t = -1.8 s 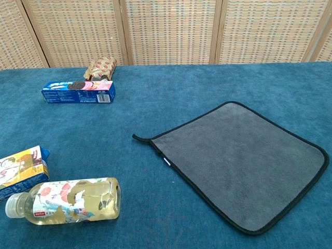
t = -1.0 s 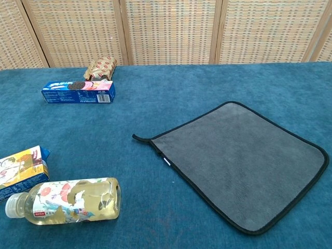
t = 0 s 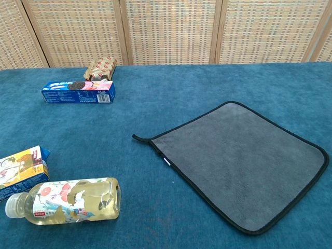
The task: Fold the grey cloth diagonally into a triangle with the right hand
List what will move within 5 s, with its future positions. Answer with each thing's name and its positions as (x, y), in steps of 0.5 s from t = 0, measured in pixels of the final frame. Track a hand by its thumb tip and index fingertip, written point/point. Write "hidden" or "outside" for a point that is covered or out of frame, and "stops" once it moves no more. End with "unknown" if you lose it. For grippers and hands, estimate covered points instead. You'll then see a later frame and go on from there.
right robot hand: outside outside outside (278, 237)/(255, 181) (266, 232)/(248, 181) (256, 235)/(242, 186) (255, 238)/(242, 192) (257, 238)/(244, 192) (260, 236)/(246, 191) (259, 231)/(246, 191) (255, 224)/(245, 196)

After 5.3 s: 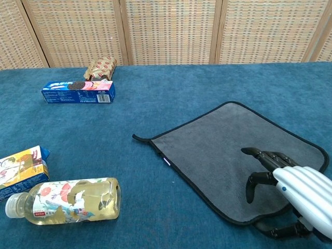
grey and green cloth: (242, 161) (242, 160) (242, 159) (242, 157) (240, 153) (239, 147) (238, 143) (238, 139) (238, 135) (238, 131) (238, 129)
right robot hand: (254, 223)/(250, 201) (255, 216)/(260, 205) (258, 207)/(263, 202) (257, 198)/(262, 192) (248, 168)/(253, 162) (238, 139)/(242, 134) (233, 124)/(236, 119) (229, 115)/(232, 110) (229, 106)/(232, 101) (233, 100)/(236, 96) (236, 98)/(239, 94)

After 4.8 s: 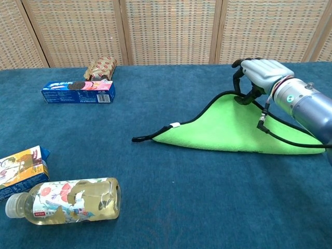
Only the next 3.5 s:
right robot hand: (235, 98)/(239, 94) (236, 99)/(240, 95) (239, 100)/(243, 96) (240, 101)/(244, 96) (242, 100)/(246, 96) (245, 107)/(241, 95) (248, 100)/(239, 74) (263, 98)/(252, 63)

